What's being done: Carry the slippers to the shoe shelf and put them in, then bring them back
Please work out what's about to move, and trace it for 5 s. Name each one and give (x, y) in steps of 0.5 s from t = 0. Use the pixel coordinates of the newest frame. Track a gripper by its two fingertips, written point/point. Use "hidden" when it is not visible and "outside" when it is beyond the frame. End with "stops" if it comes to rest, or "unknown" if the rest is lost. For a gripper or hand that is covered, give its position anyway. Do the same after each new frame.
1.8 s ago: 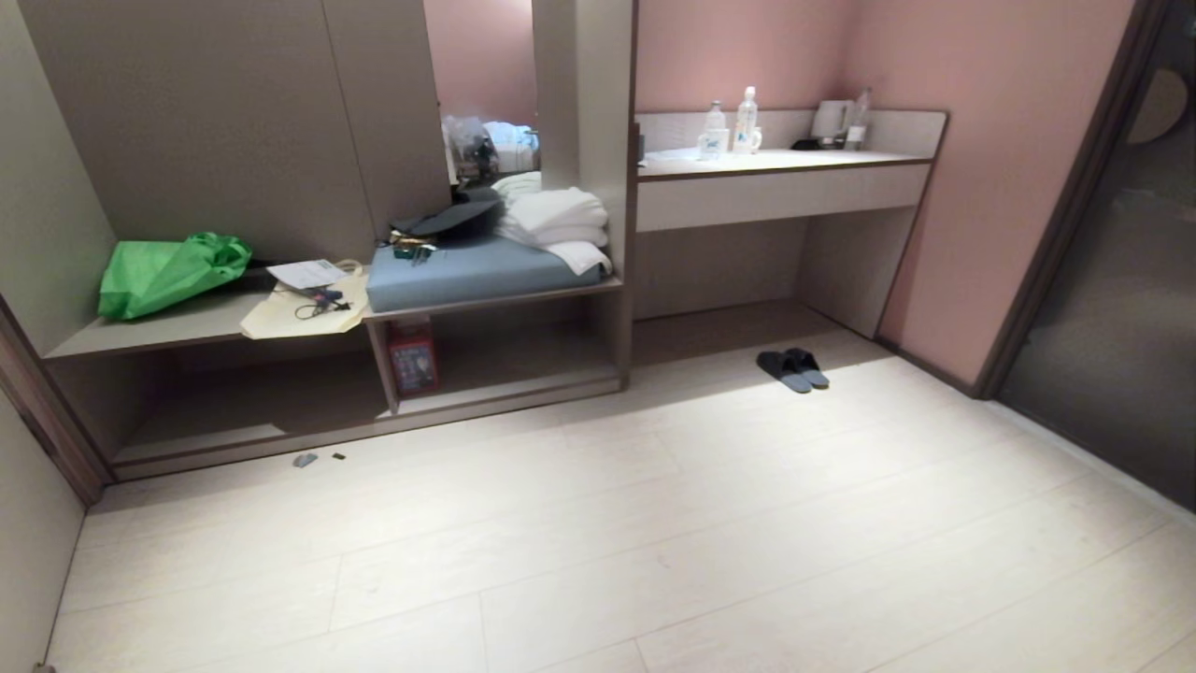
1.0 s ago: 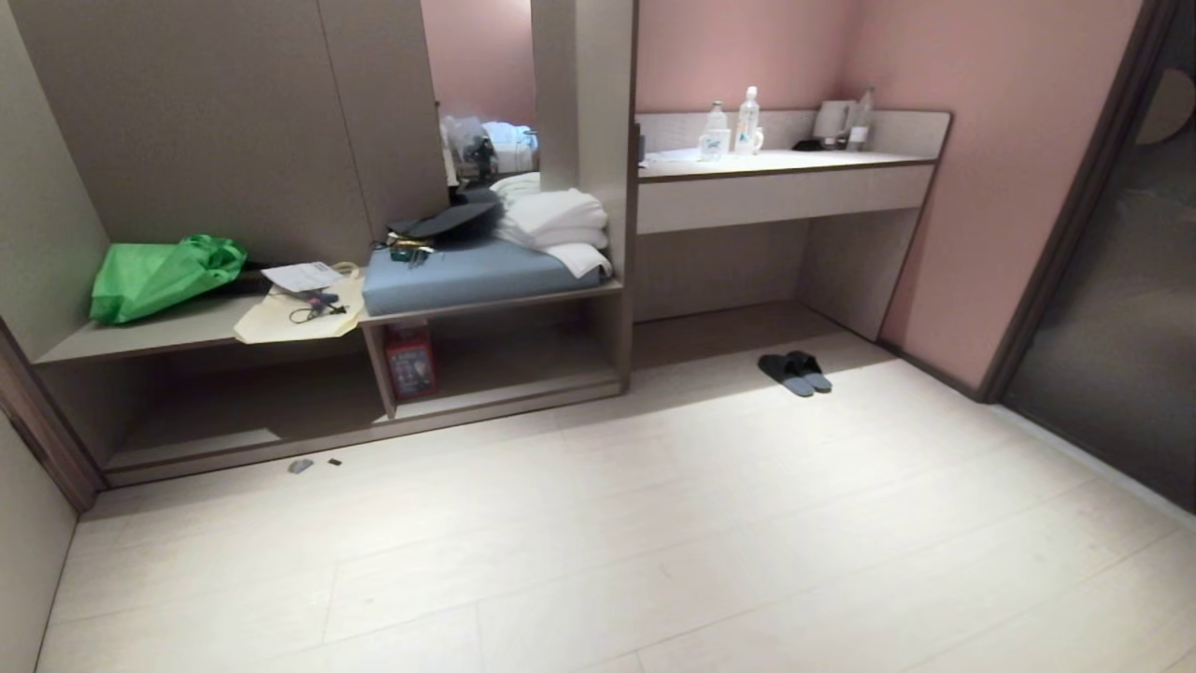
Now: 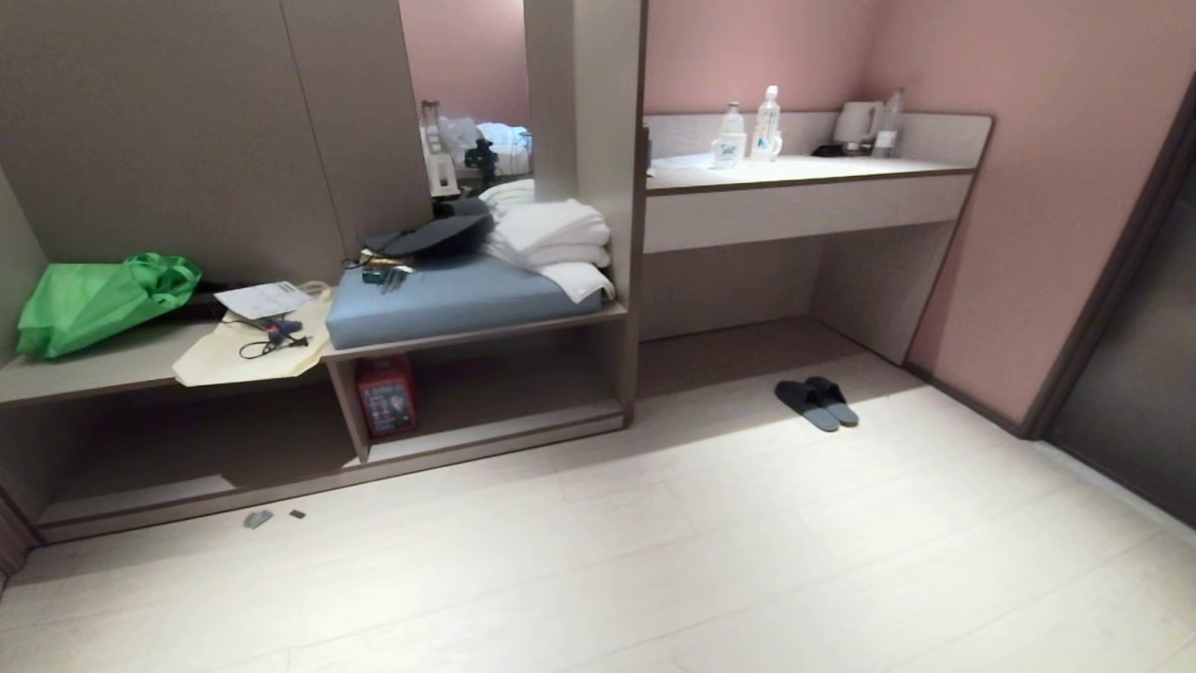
dark gray slipper: (805, 404) (819, 423) (832, 443) (847, 465) (865, 490) (887, 519) (907, 547) (911, 552) (915, 556) (968, 585) (1032, 621)
dark gray slipper: (832, 400) (846, 418) (861, 436) (878, 457) (899, 482) (921, 508) (942, 535) (947, 541) (951, 545) (1009, 577) (1079, 617)

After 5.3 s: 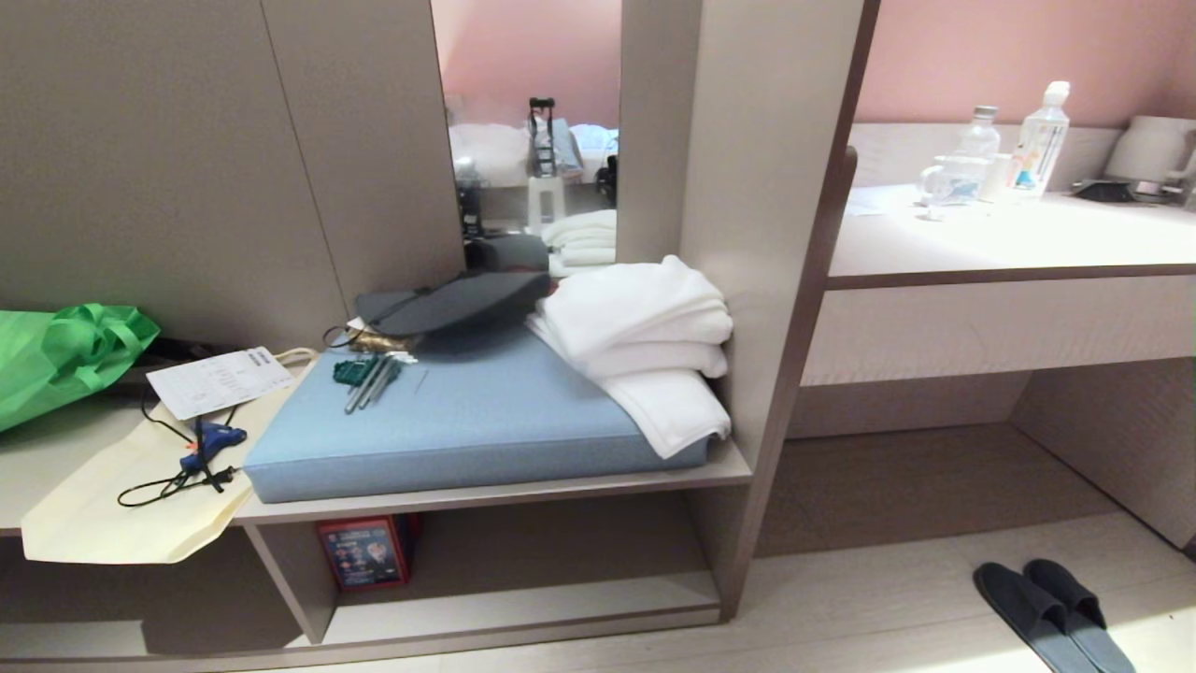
dark gray slipper: (1030, 621) (1004, 628) (962, 632) (919, 634) (875, 636) (831, 637) (787, 637) (762, 634) (762, 620) (766, 598) (769, 574)
dark gray slipper: (1078, 617) (1053, 625) (1011, 628) (969, 631) (927, 634) (884, 636) (843, 636) (818, 633) (817, 618) (819, 597) (823, 572)

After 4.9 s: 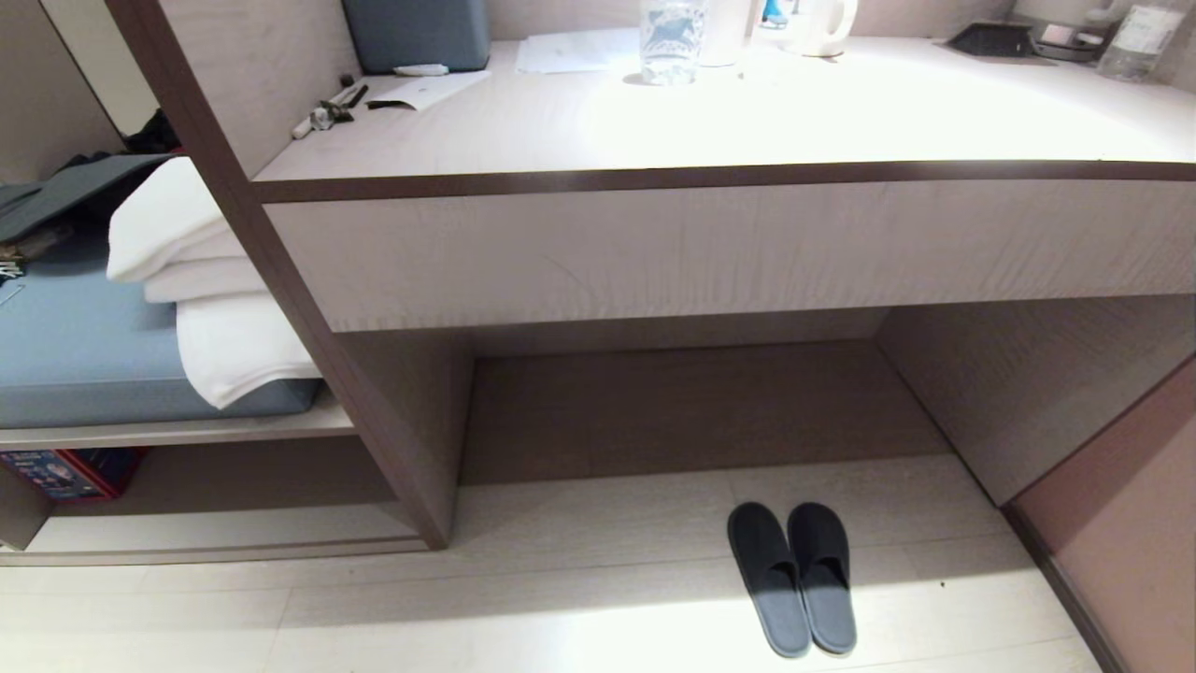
dark gray slipper: (768, 578) (772, 551) (777, 526) (783, 501) (790, 477) (803, 455) (817, 431) (835, 408) (847, 398) stops
dark gray slipper: (822, 576) (828, 549) (835, 524) (842, 499) (856, 475) (872, 453) (891, 429) (913, 407) (927, 396) stops

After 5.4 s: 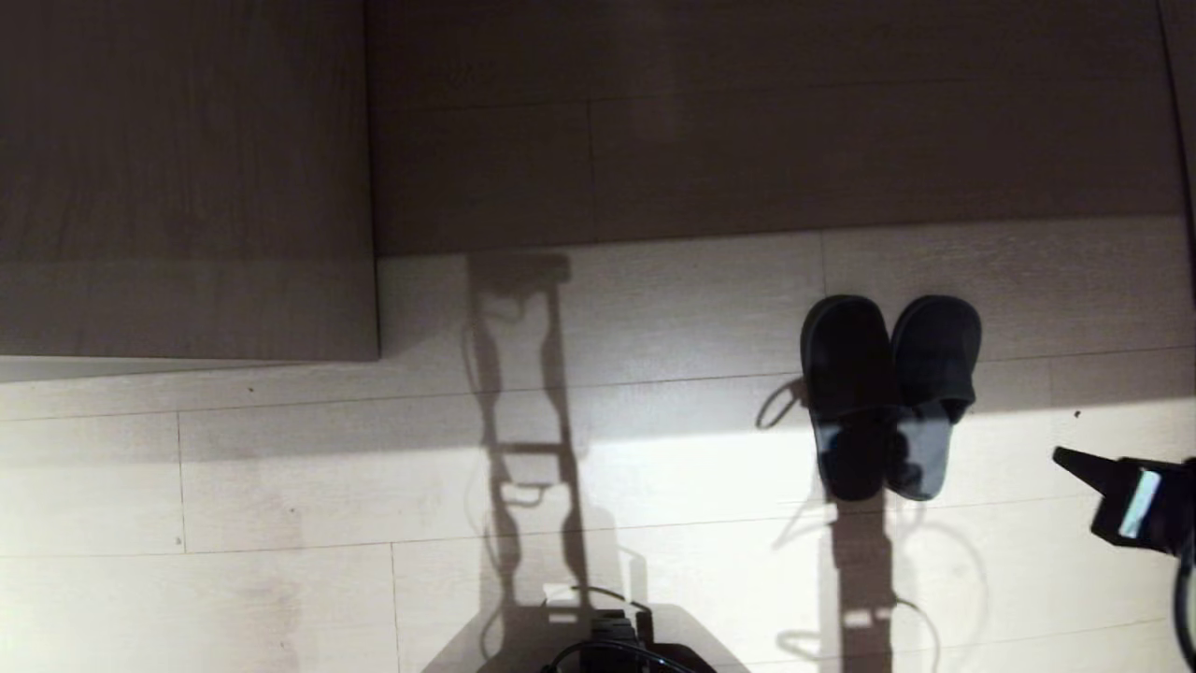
dark gray slipper: (848, 396) (848, 396) (848, 395) (848, 394) (848, 391) (848, 388) (847, 379) (859, 382) (873, 387) (942, 434) (1038, 495)
dark gray slipper: (929, 396) (929, 396) (930, 395) (931, 394) (932, 392) (932, 390) (931, 384) (935, 386) (940, 388) (1003, 430) (1102, 476)
robot's right gripper: (1056, 462)/(1059, 462) (973, 424)/(976, 425) (956, 449)/(967, 450) (907, 434)/(962, 443) (888, 408)/(956, 419) (872, 385)/(942, 397) (860, 363)/(928, 373) (875, 358)/(895, 361) (889, 369)/(892, 370) (951, 393)/(955, 393) (1022, 459)/(1026, 459)

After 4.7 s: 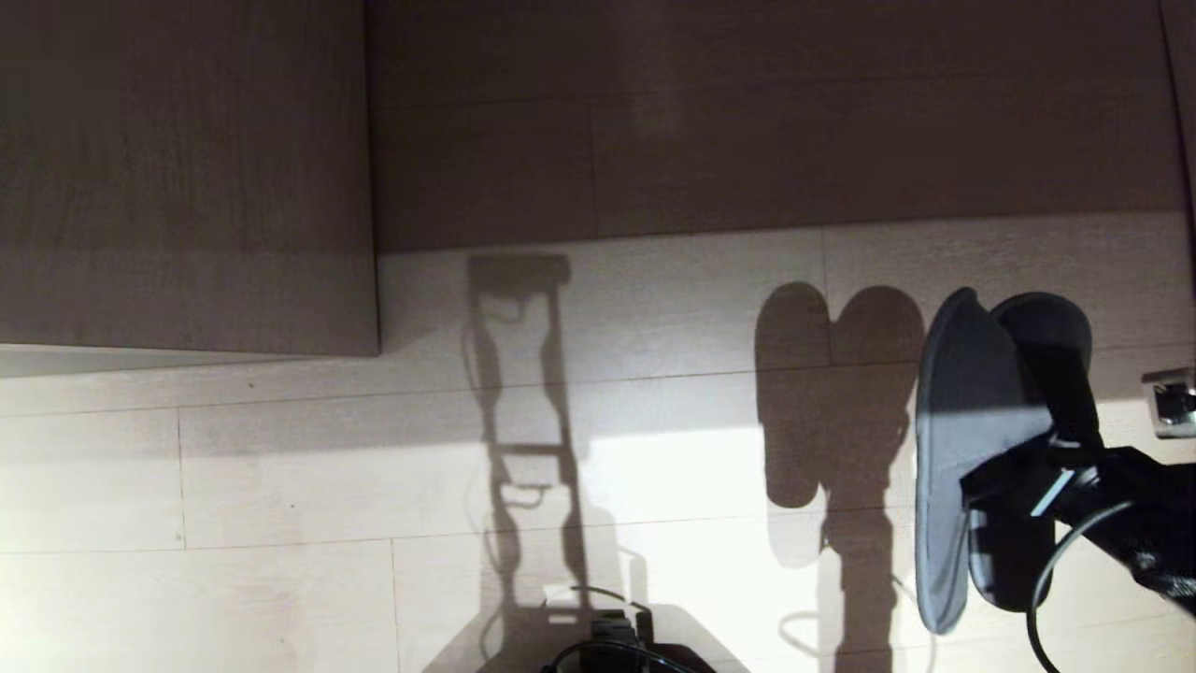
dark gray slipper: (972, 454) (1072, 516) (1135, 570) (1183, 614) (1183, 626) (1185, 647) stops
dark gray slipper: (1032, 449) (1137, 489) hidden hidden hidden hidden hidden hidden hidden hidden hidden
robot's right gripper: (978, 425)/(982, 425) (1051, 469)/(1055, 468) (1185, 560)/(1189, 559) outside outside outside stops

